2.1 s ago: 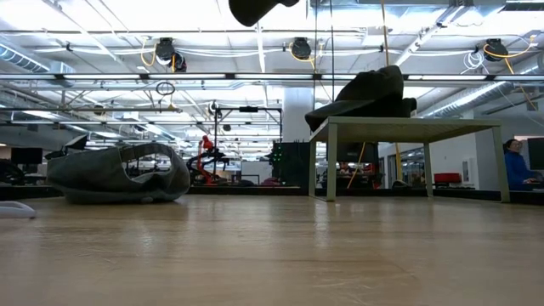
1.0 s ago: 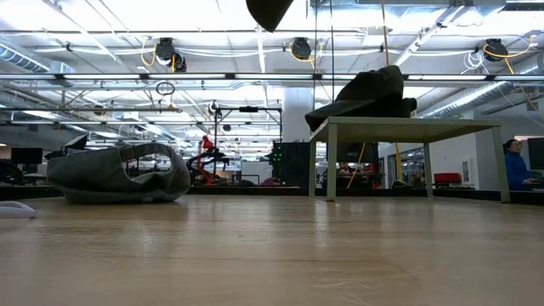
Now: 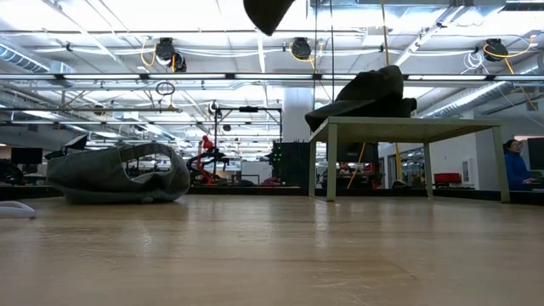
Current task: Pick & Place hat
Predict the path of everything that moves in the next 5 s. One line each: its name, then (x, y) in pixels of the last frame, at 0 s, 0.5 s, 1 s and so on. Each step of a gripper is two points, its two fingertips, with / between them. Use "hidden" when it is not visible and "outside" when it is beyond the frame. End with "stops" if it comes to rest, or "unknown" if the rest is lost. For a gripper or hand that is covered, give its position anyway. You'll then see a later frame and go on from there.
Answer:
dark gray baseball cap: (269, 3) (333, 7) (398, 11) (418, 19) (425, 29) (435, 44) (447, 65) (449, 69) (451, 73) (447, 80) (418, 97)
robot's right gripper: outside outside outside outside outside (427, 15)/(427, 14) (440, 24)/(441, 24) (437, 35)/(439, 34) (446, 43)/(447, 43) (448, 46)/(449, 45) (406, 78)/(407, 78)

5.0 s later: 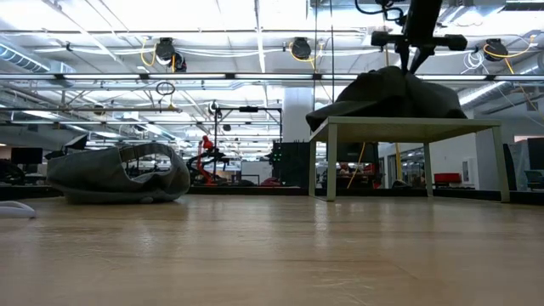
dark gray baseball cap: (418, 97) (403, 96) (402, 96) (401, 96) stops
robot's left gripper: outside outside outside outside outside outside outside outside outside outside (242, 29)/(249, 20)
robot's right gripper: (406, 78)/(407, 78) (389, 77)/(390, 77) (388, 88)/(391, 88) (382, 87)/(393, 89) (379, 75)/(390, 78) (375, 65)/(386, 69) (379, 60)/(389, 64) (374, 78)/(384, 81) (373, 61)/(382, 66) (360, 28)/(365, 36) outside

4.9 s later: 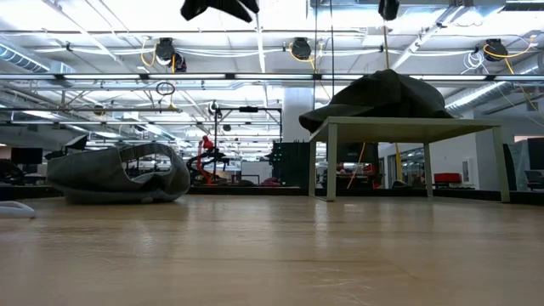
gray baseball cap: (118, 174) (118, 174) (118, 174) (118, 174) (118, 174) (114, 175) (107, 175) (111, 176) (137, 152) (161, 89) (184, 26)
robot's left gripper: (250, 20)/(255, 13) (220, 63)/(226, 47) (199, 87)/(189, 86) (191, 107)/(172, 106) (177, 149)/(157, 143) (154, 174)/(134, 162) (124, 182)/(107, 172) (114, 175)/(114, 175) (136, 146)/(136, 146) (176, 82)/(176, 82) outside
robot's right gripper: outside outside outside outside outside/(343, 0) outside/(343, 4) outside outside stops

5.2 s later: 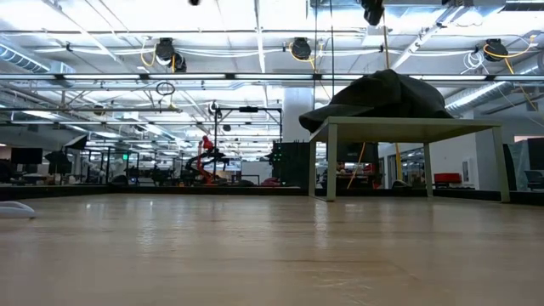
gray baseball cap: (194, 1) (207, 2) (205, 2) (205, 2) hidden (401, 1) (402, 1) (403, 0) (402, 6) (402, 13) (400, 26)

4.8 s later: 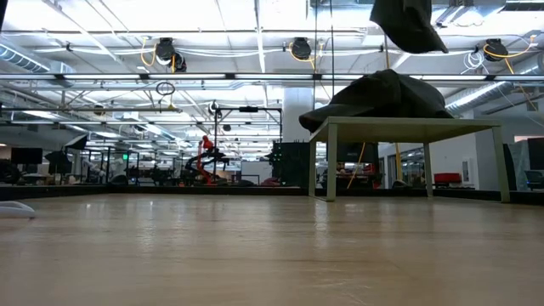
gray baseball cap: (407, 17) (397, 34) (416, 31) (420, 41) (424, 52) (421, 70) (415, 85) (413, 93) stops
robot's right gripper: outside outside outside outside (434, 5)/(436, 4) (421, 35)/(423, 34) (400, 57)/(402, 57) (392, 77)/(394, 77) (386, 76)/(391, 73) (381, 49)/(390, 48) (392, 61)/(402, 60)

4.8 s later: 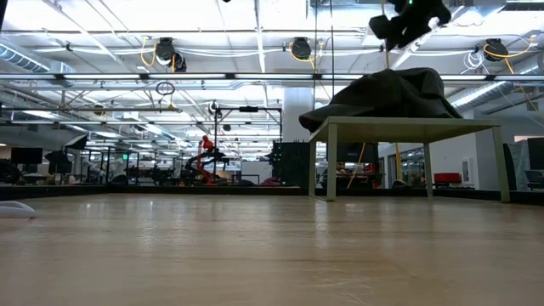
robot's left gripper: outside outside outside outside outside outside outside outside (166, 21)/(162, 6) (161, 58)/(157, 44) (155, 65)/(150, 52)
robot's right gripper: (390, 49)/(400, 47) (390, 80)/(400, 80) (384, 90)/(394, 90) (373, 54)/(382, 57) outside outside outside (385, 21)/(381, 33) (403, 64)/(398, 75) (402, 86)/(400, 95) (413, 87)/(409, 96)

